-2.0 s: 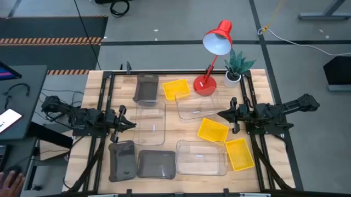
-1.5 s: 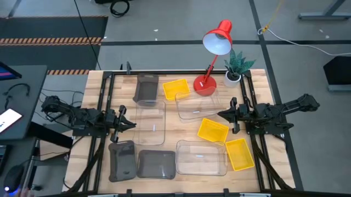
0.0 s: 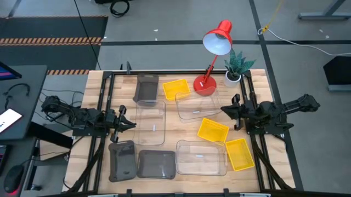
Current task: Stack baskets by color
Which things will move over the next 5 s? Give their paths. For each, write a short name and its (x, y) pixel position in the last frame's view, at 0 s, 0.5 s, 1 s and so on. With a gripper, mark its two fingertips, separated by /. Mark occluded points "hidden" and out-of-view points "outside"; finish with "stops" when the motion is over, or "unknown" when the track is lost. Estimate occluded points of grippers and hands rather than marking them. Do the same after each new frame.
robot's right gripper: (221, 108)/(221, 107) (225, 102)/(225, 102) (216, 111)/(216, 111) (204, 120)/(204, 119) (195, 133)/(195, 130) (190, 146)/(190, 141) (192, 160)/(193, 154) (195, 176)/(194, 168) (196, 179)/(195, 169) (197, 177)/(196, 168) (197, 173)/(197, 170)

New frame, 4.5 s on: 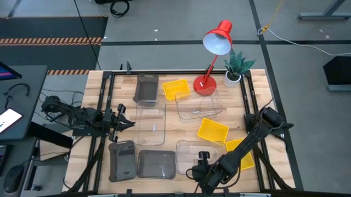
clear plastic basket: (201, 158) (201, 156) (201, 155) (201, 154) (201, 147) (200, 133) (200, 117) (200, 103) (200, 98) stops
robot's right gripper: (197, 177)/(196, 168) (197, 173)/(197, 170) (198, 172)/(198, 172) (200, 171)/(200, 171) (200, 167)/(200, 167) (202, 150)/(202, 150) (201, 134)/(201, 134) (205, 116)/(205, 116) (201, 113)/(201, 113) stops

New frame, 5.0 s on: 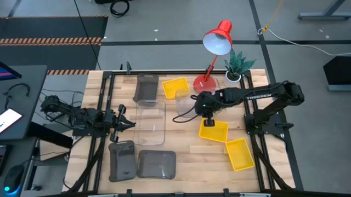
robot's right gripper: (200, 114)/(199, 111) (197, 112)/(197, 112) (193, 111)/(193, 111) (193, 114)/(194, 110) (187, 108)/(189, 103) (173, 107)/(174, 101) (168, 123)/(169, 116) (167, 131)/(168, 124) (170, 138)/(171, 131) (185, 144)/(186, 138) (197, 143)/(198, 137)

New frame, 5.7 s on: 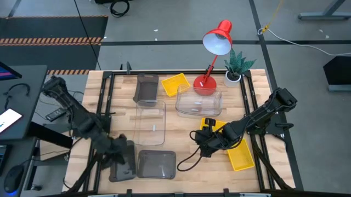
dark grey basket: (122, 161) (122, 161) (122, 161) (122, 161) (121, 161) (118, 162) (124, 163) (137, 164) (151, 166) (156, 168) (154, 169)
robot's left gripper: (124, 165)/(123, 166) (116, 181)/(116, 182) (121, 186)/(120, 188) (122, 179)/(123, 187) (123, 178)/(124, 182) (122, 181)/(122, 181) (128, 174)/(128, 174) (143, 172)/(144, 172) (159, 170)/(159, 170) (163, 176)/(163, 176) (163, 173)/(163, 173)
robot's right gripper: (198, 140)/(199, 134) (197, 141)/(198, 135) (196, 142)/(196, 135) (196, 142)/(196, 135) (196, 142)/(196, 135) (193, 144)/(194, 138) (196, 148)/(195, 142) (192, 158)/(190, 152) (192, 162)/(190, 155) (194, 157)/(192, 151) (196, 157)/(194, 151)

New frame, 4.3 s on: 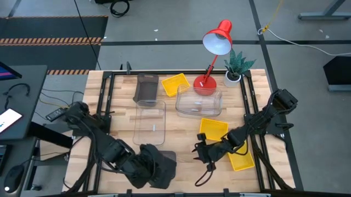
dark grey basket: (156, 167) (155, 169) (153, 169) (152, 169) (152, 169) (152, 169) (153, 170) (154, 171) (152, 172) (148, 171) (146, 172)
dark grey basket: (156, 164) (155, 166) (154, 167) (154, 168) (154, 168) (154, 169) (154, 170) (155, 171) (153, 171) (150, 171) (148, 172)
robot's left gripper: (163, 173)/(163, 173) (164, 175)/(164, 175) (163, 169)/(167, 171) (149, 170)/(154, 173) (152, 156)/(154, 162) (153, 151)/(153, 156) (158, 153)/(158, 155) (158, 156)/(158, 156) (154, 157)/(154, 157) (150, 154)/(150, 154) (148, 156)/(148, 156)

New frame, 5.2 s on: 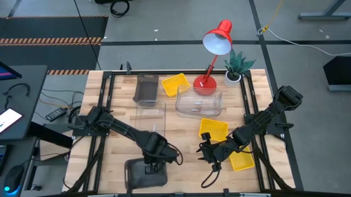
robot's left gripper: (150, 156)/(150, 159) (151, 153)/(151, 160) (149, 135)/(149, 138) (152, 104)/(152, 104) (154, 84)/(156, 87) (154, 83)/(158, 88) (154, 83)/(158, 87) (155, 84)/(159, 88) (154, 83)/(157, 87) (144, 87)/(147, 90) (134, 89)/(137, 92)
robot's right gripper: (198, 159)/(196, 152) (199, 158)/(197, 152) (198, 154)/(196, 148) (193, 141)/(191, 134) (200, 128)/(199, 121) (201, 122)/(201, 115) stops

